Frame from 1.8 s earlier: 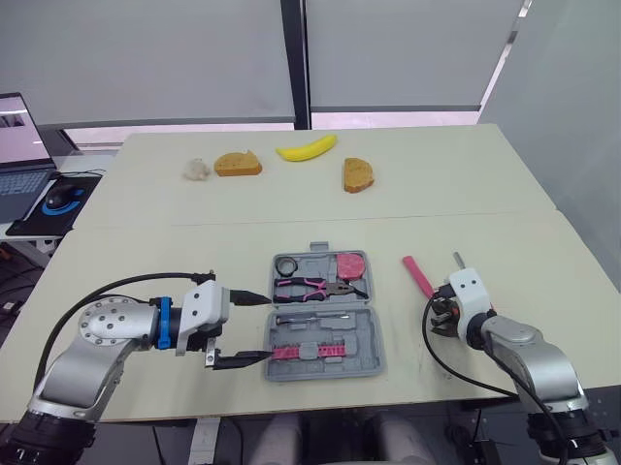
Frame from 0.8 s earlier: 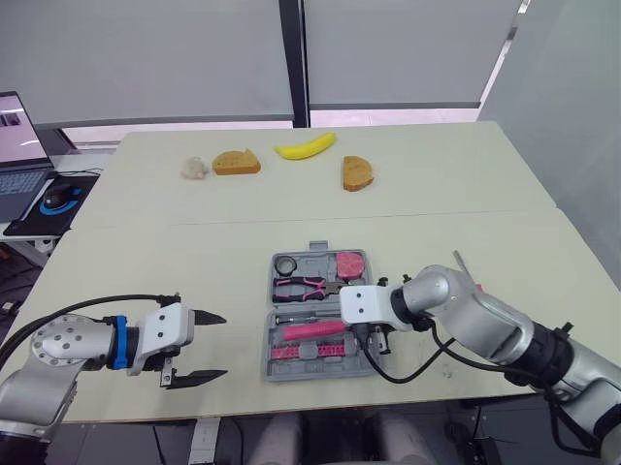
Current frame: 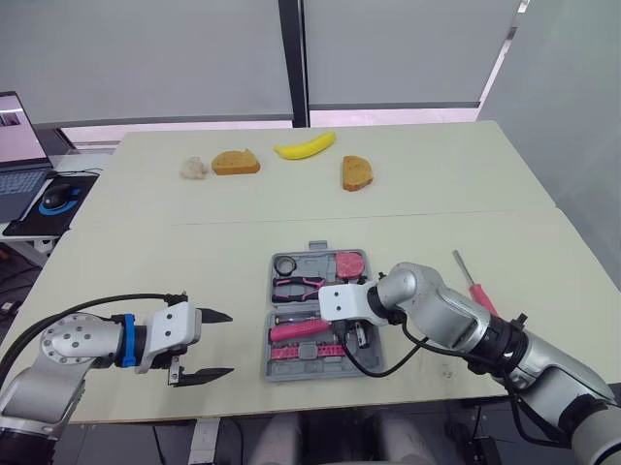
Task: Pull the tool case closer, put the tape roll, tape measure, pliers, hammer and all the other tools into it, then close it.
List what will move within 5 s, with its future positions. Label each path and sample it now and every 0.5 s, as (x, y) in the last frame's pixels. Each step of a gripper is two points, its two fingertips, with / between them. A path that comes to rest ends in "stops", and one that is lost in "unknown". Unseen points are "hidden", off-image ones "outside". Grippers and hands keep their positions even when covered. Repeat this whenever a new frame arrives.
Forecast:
left gripper: (233, 320)/(234, 369) (238, 318)/(240, 367) (241, 318)/(243, 367) (241, 317)/(242, 367) (241, 317)/(242, 367) (223, 314)/(233, 356) (178, 303)/(210, 326) (146, 335)/(188, 346) (148, 344)/(190, 357) (178, 338)/(206, 368) (261, 284)/(277, 330)
right gripper: (334, 328)/(333, 322) (332, 331)/(331, 325) (333, 336)/(332, 328) (334, 337)/(333, 328) (333, 339)/(332, 326) (371, 325)/(380, 313) (470, 284)/(504, 283) (521, 314)/(551, 311) (518, 334)/(556, 320) (511, 333)/(546, 311) (475, 307)/(509, 297)

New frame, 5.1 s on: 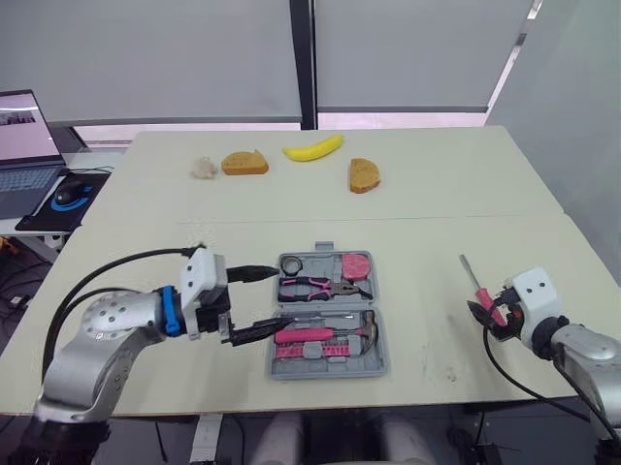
pink-handled screwdriver: (479, 294) (481, 294) (457, 297) (433, 301) (414, 305) (413, 308) (411, 311) (411, 311) (411, 311) (417, 307) (437, 313)
left gripper: (280, 271)/(294, 320) (312, 266)/(321, 319) (308, 272)/(315, 324) (304, 277)/(309, 330) (300, 281)/(304, 335) (298, 283)/(303, 337) (296, 285)/(301, 340) (299, 288)/(301, 343) (304, 296)/(309, 349) (309, 292)/(314, 345) (315, 288)/(319, 343)
right gripper: (467, 301)/(501, 294) (464, 294)/(492, 289) (444, 299)/(466, 295) (424, 304)/(440, 300) (408, 307)/(421, 303) (409, 303)/(428, 295) (409, 299)/(436, 287) (419, 302)/(402, 292) (415, 308)/(395, 308) (418, 308)/(407, 307) (438, 320)/(434, 314)

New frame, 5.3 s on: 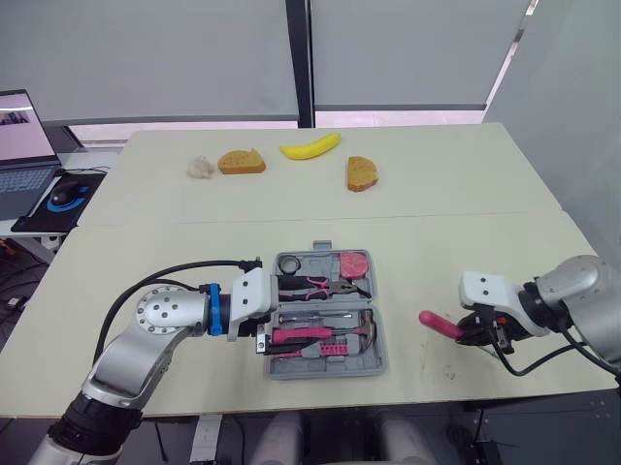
pink-handled screwdriver: (455, 332) (437, 320) (428, 308) (428, 308) (427, 307) (427, 306) (430, 299) (384, 342) (348, 356) (327, 361) (321, 363)
left gripper: (317, 284)/(321, 339) (317, 284)/(321, 340) (319, 284)/(324, 339) (316, 289)/(320, 343) (316, 289)/(320, 343) (315, 290)/(319, 344) (281, 284)/(286, 335) (238, 341)/(233, 400) (246, 342)/(239, 402) (249, 347)/(242, 407) (250, 345)/(244, 405)
right gripper: (456, 341)/(458, 329) (430, 319)/(439, 314) (419, 307)/(429, 302) (412, 305)/(441, 295) (415, 306)/(436, 299) (418, 306)/(431, 303) (424, 302)/(433, 297) (384, 348)/(384, 336) (348, 362)/(347, 351) (327, 367)/(326, 356) (321, 368)/(321, 358)

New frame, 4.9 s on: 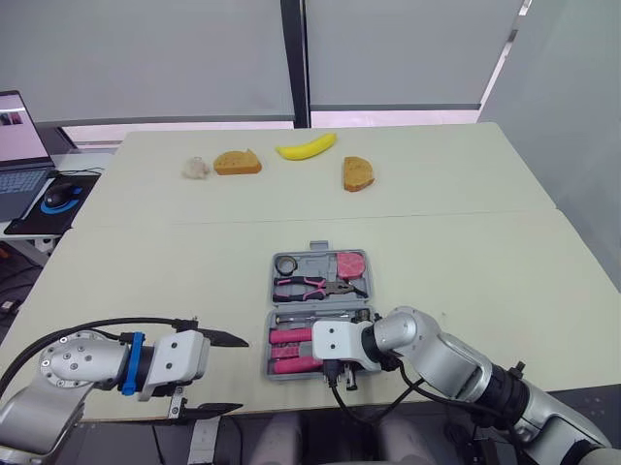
pink-handled hammer: (324, 333) (324, 333) (324, 333) (324, 333) (324, 333) (324, 333) (324, 333) (327, 339) (327, 345) (327, 351) (327, 351)
pink-handled screwdriver: (321, 363) (321, 364) (320, 364) (319, 364) (319, 364) (319, 364) (319, 364) (325, 371) (325, 379) (324, 386) (324, 386)
grey tool case: (322, 315) (322, 315) (322, 315) (322, 315) (322, 315) (322, 315) (322, 315) (325, 321) (327, 327) stops
black tape roll: (286, 265) (286, 265) (286, 265) (286, 265) (286, 265) (286, 265) (286, 265) (285, 271) (287, 276) stops
pink tape measure: (350, 265) (350, 265) (350, 265) (350, 265) (350, 265) (350, 265) (350, 265) (350, 269) (352, 274) (354, 279) (354, 279)
pink and black pliers: (313, 289) (313, 289) (313, 289) (313, 289) (313, 289) (313, 289) (313, 289) (313, 294) (315, 300) stops
left gripper: (249, 346)/(244, 406) (253, 343)/(248, 401) (256, 339)/(252, 397) (259, 336)/(256, 392) (237, 296)/(246, 326) (259, 306)/(261, 314) (274, 305)/(273, 308) (280, 313)/(279, 316) (280, 318)/(279, 321) (280, 322)/(279, 325) (278, 324)/(278, 326)
right gripper: (321, 368)/(321, 358) (320, 366)/(321, 355) (319, 364)/(321, 352) (317, 361)/(320, 349) (367, 319)/(367, 311) (376, 299)/(377, 296) (367, 301)/(369, 298) (366, 305)/(368, 302) (368, 312)/(370, 309) (369, 318)/(371, 315) (368, 319)/(370, 316)

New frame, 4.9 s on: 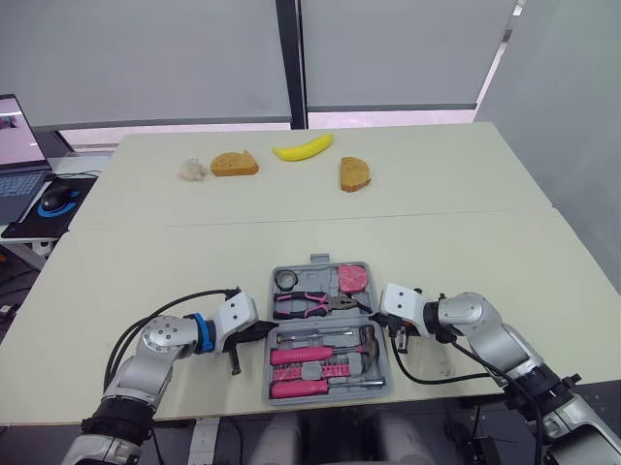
black tape roll: (288, 280) (288, 280) (288, 280) (288, 280) (288, 280) (288, 280) (288, 280) (288, 280) (288, 280) (285, 281) (275, 281)
left gripper: (278, 324)/(278, 326) (278, 324)/(278, 326) (278, 324)/(277, 327) (272, 326)/(272, 329) (265, 329)/(265, 332) (275, 342)/(275, 345) (318, 364)/(318, 368) (324, 370)/(324, 374) (325, 370)/(325, 374) (321, 372)/(321, 375) (315, 374)/(315, 378)
right gripper: (368, 319)/(370, 316) (368, 319)/(370, 316) (367, 319)/(369, 317) (372, 318)/(374, 316) (386, 317)/(388, 314) (411, 319)/(412, 316) (408, 322)/(409, 319) (395, 306)/(396, 303) (371, 281)/(371, 278) (352, 284)/(352, 282) (335, 281)/(335, 278)

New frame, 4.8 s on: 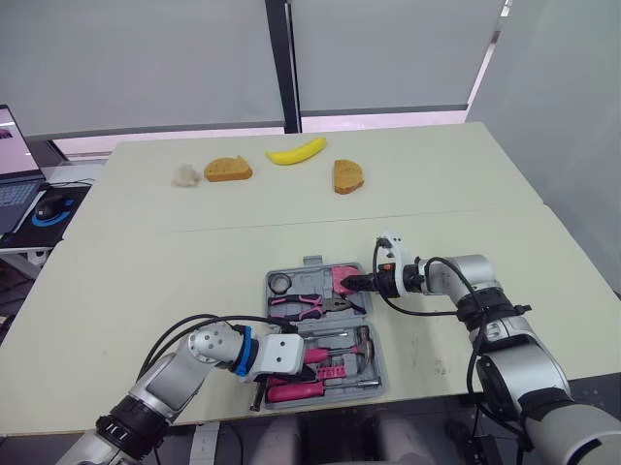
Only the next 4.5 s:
grey tool case: (321, 335) (316, 332) (318, 336) (322, 341) (325, 349) (328, 360) (329, 362) stops
pink tape measure: (345, 280) (341, 272) (348, 282) (357, 295) hidden hidden hidden hidden hidden hidden
left gripper: (315, 374)/(315, 378) (314, 375)/(314, 379) (282, 382)/(282, 386) (243, 391)/(243, 395) (236, 383)/(236, 386) (250, 363)/(250, 366) (268, 359)/(268, 362) stops
right gripper: (341, 284)/(341, 281) (326, 277)/(326, 275) (335, 293)/(331, 274) (351, 319)/(343, 280) (377, 344)/(371, 306) (408, 367)/(408, 346) (395, 368)/(394, 353) (391, 366)/(389, 353) stops

